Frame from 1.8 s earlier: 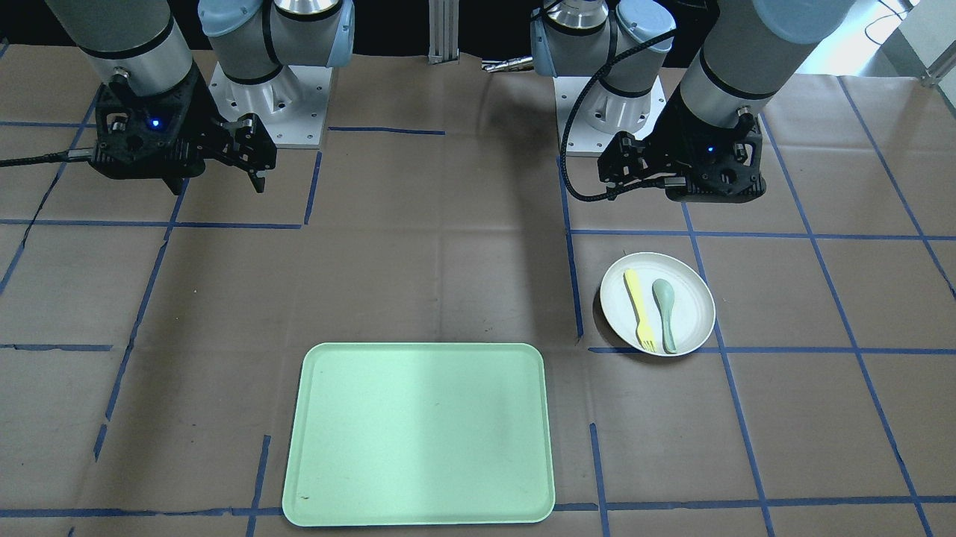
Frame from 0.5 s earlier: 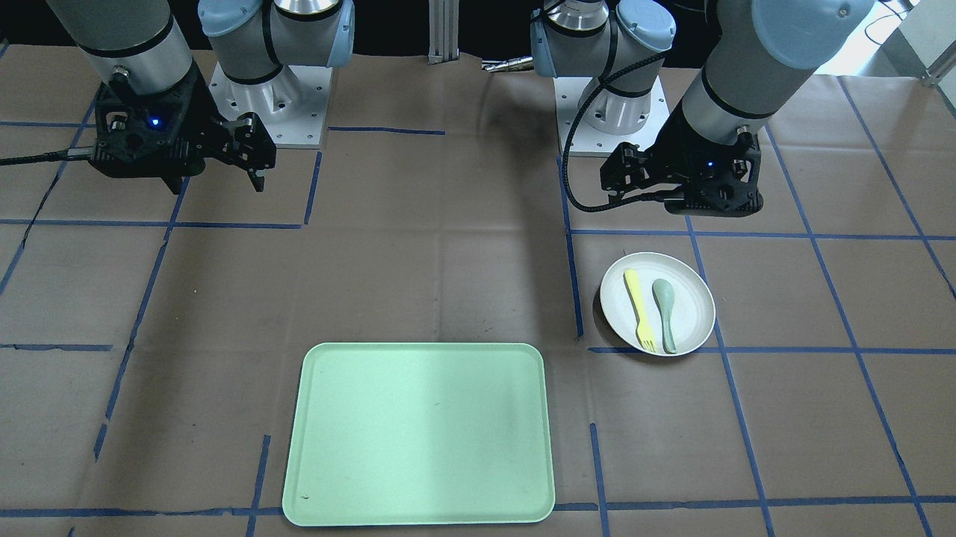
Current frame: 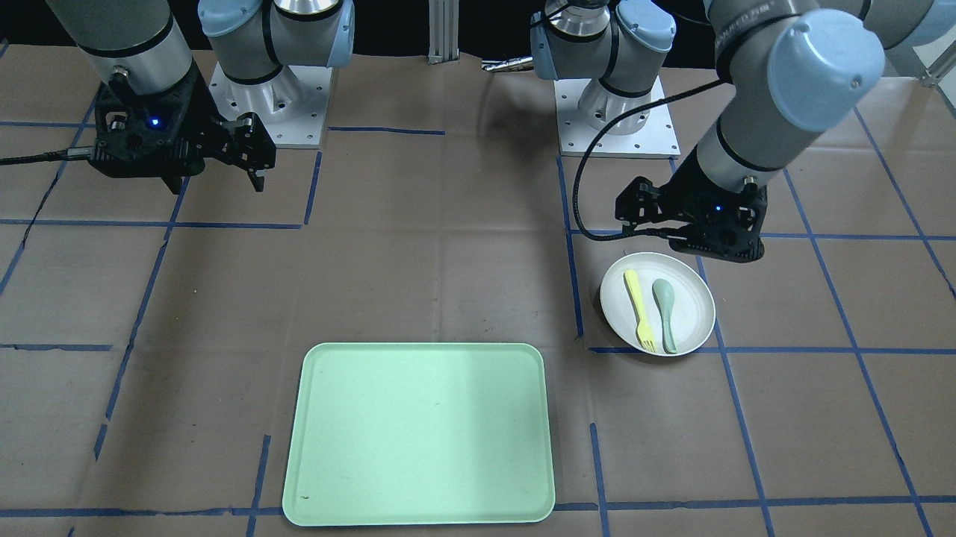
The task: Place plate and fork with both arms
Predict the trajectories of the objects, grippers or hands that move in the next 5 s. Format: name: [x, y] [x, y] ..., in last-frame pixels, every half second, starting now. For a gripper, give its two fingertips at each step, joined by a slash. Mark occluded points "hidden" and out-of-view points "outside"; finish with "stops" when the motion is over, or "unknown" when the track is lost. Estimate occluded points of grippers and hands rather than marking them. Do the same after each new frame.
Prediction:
white round plate: [657, 304] [657, 304] [657, 304] [657, 304] [657, 304] [657, 304] [655, 304] [651, 303] [648, 299] [632, 300] [585, 319]
yellow plastic fork: [639, 310] [639, 310] [639, 310] [639, 310] [639, 310] [639, 310] [637, 310] [634, 309] [630, 305] [615, 306] [566, 325]
grey-green spoon: [665, 313] [665, 313] [665, 313] [665, 313] [665, 313] [665, 313] [662, 313] [659, 312] [657, 309] [642, 311] [595, 330]
robot's left gripper: [691, 242]/[629, 231] [749, 276]/[693, 264] [752, 312]/[702, 300] [736, 319]/[691, 306] [726, 311]/[686, 300] [713, 307]/[691, 301] [705, 303]/[693, 300] [701, 302]/[697, 301] [702, 301]/[701, 300] [690, 298]/[689, 297] [649, 312]/[648, 312]

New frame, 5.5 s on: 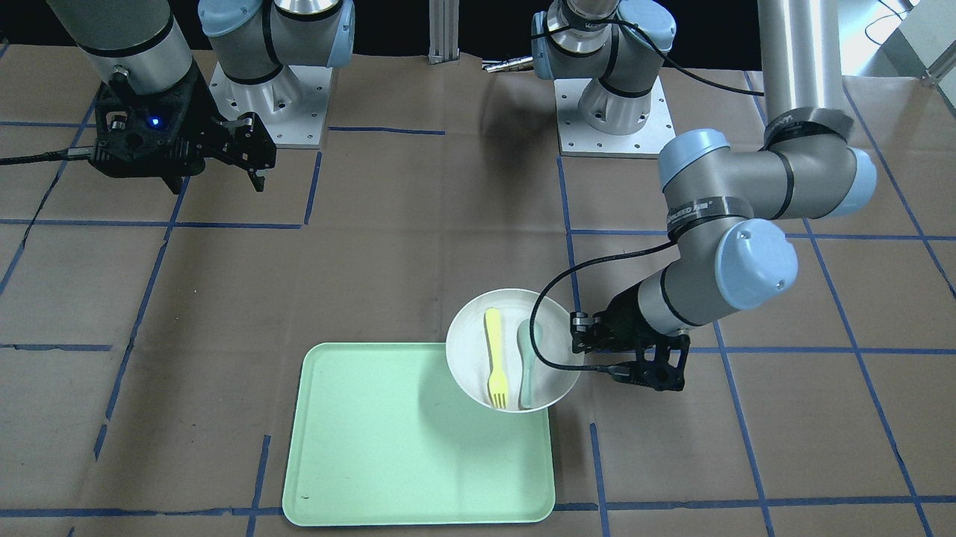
white round plate: [515, 351] [468, 392] [437, 419] [433, 417] [430, 415] [427, 413] stops
yellow plastic fork: [496, 358] [450, 400] [419, 426] [415, 423] [412, 421] [409, 419] stops
grey-green spoon: [526, 362] [481, 403] [451, 429] [448, 426] [445, 424] [442, 422] stops
robot's left gripper: [576, 347]/[575, 346] [514, 392]/[512, 392] [501, 409]/[498, 409] [499, 409]/[497, 409] [487, 403]/[485, 402] [496, 403]/[473, 400] [535, 378]/[479, 370] [596, 281]/[527, 273] [627, 214]/[555, 208] [644, 175]/[570, 167] [649, 170]/[575, 160]
robot's right gripper: [259, 186]/[183, 187] [259, 186]/[183, 187] [259, 186]/[184, 187] [259, 185]/[183, 187] [259, 185]/[183, 187] [258, 186]/[183, 187] [258, 185]/[183, 187] [256, 188]/[180, 190] [259, 215]/[181, 215] [324, 286]/[247, 287] [396, 353]/[325, 353]

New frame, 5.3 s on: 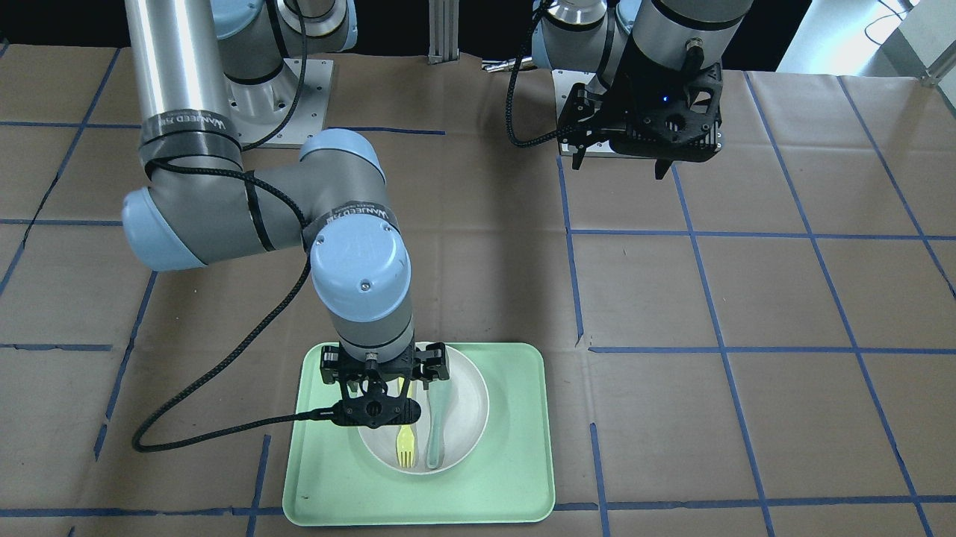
yellow plastic fork: [405, 415] [405, 415] [405, 415] [405, 415] [404, 415] [402, 416] [400, 414] [384, 413] [352, 412] [327, 413] [326, 416]
robot's right gripper: [419, 378]/[353, 379] [421, 405]/[375, 405] [416, 408]/[383, 408] [415, 409]/[385, 409] [413, 409]/[387, 409] [409, 411]/[392, 411] [407, 412]/[397, 412] [395, 401]/[385, 401] [339, 398]/[329, 397] [332, 407]/[322, 406] [334, 414]/[307, 413]

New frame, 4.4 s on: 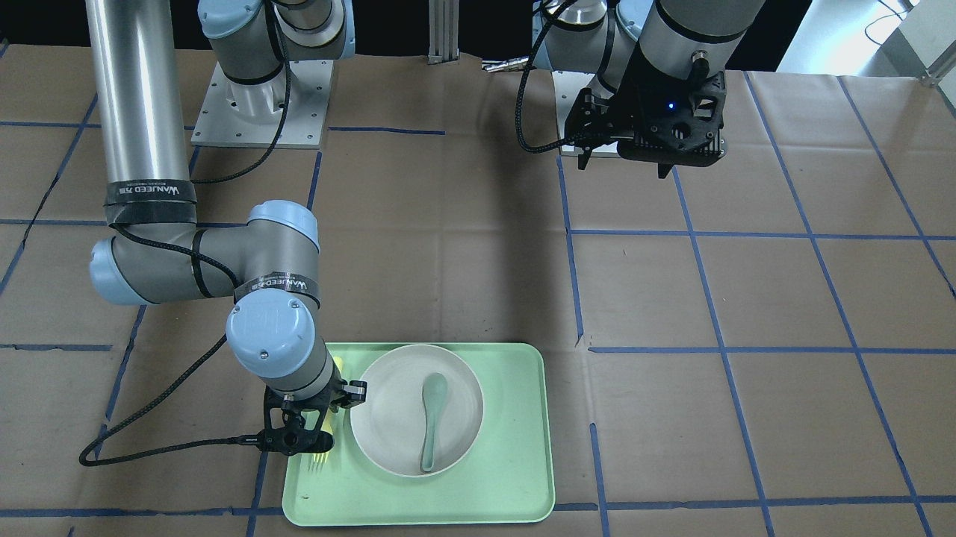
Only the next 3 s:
robot's right gripper: [332, 405]/[323, 404] [330, 413]/[316, 412] [337, 401]/[279, 398] [282, 305]/[210, 305] [262, 196]/[186, 197] [261, 181]/[187, 181] [261, 180]/[187, 179]

